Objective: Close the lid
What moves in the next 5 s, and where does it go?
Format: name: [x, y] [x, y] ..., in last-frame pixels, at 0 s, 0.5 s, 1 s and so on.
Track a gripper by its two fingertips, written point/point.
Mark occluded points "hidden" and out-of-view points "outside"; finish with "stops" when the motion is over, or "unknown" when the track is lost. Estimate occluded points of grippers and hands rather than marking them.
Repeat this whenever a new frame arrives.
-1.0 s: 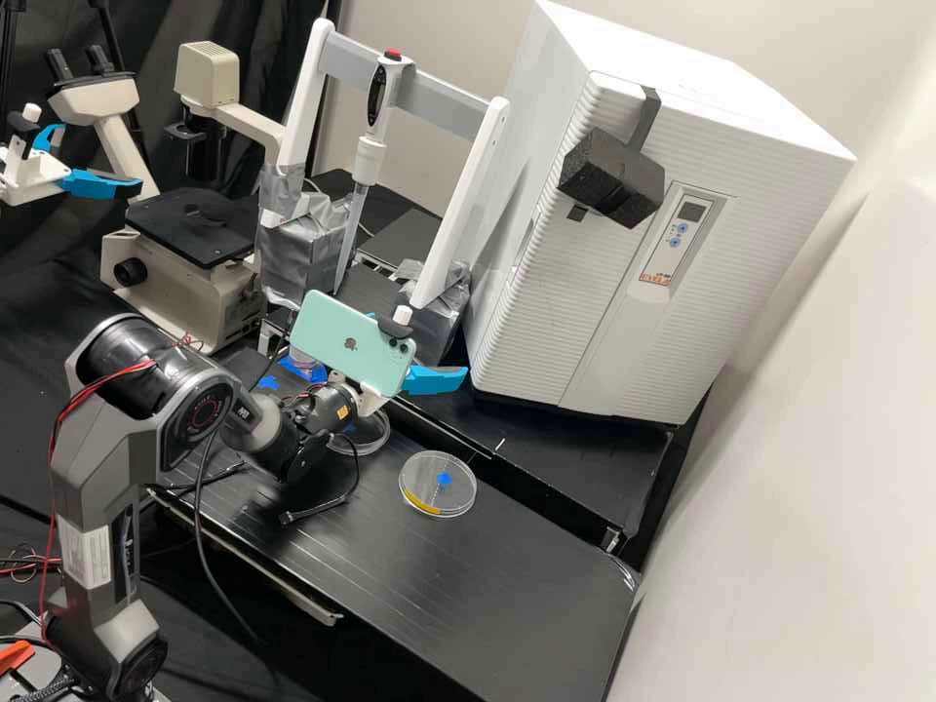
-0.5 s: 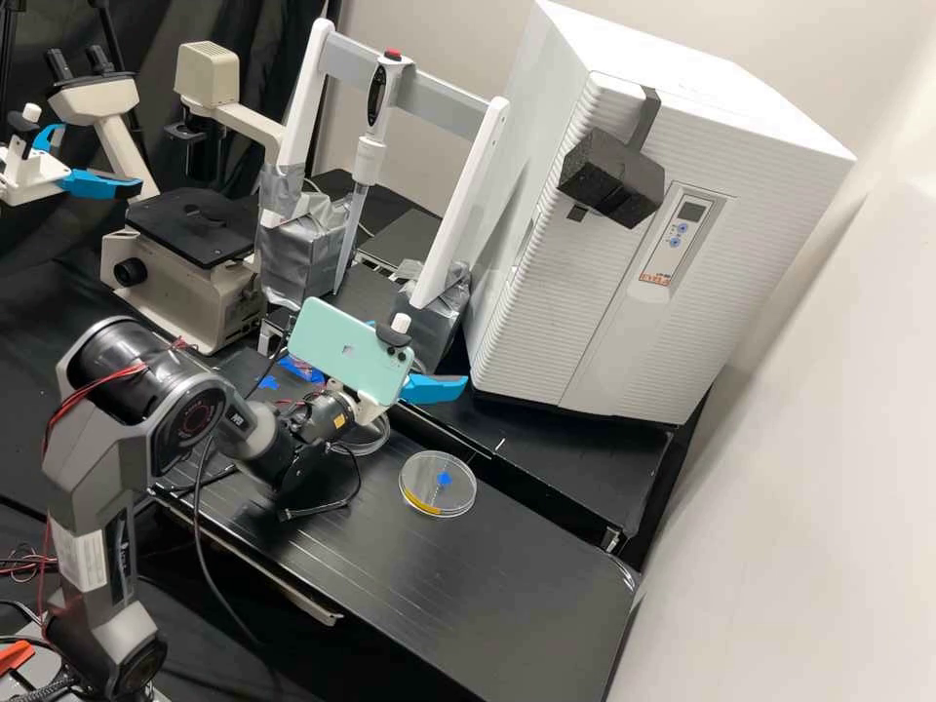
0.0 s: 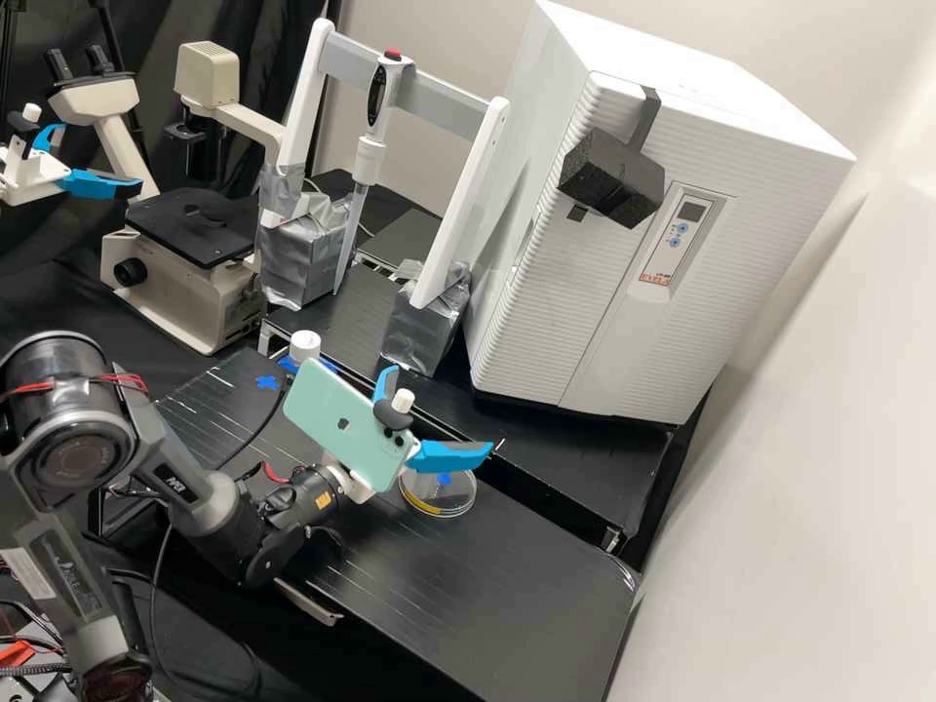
clear petri dish lid: [437, 483] [437, 483] [437, 483] [437, 483] [437, 483] [442, 484] [438, 477] [395, 436] [352, 400] [352, 417] [352, 418]
robot's right gripper: [490, 459]/[405, 384] [494, 532]/[418, 443] [492, 541]/[415, 452] [483, 520]/[431, 465] [484, 519]/[431, 463] [485, 516]/[432, 461] [484, 515]/[432, 459] [442, 436]/[380, 388] [399, 414]/[330, 381] [405, 432]/[337, 399] [418, 450]/[317, 399]

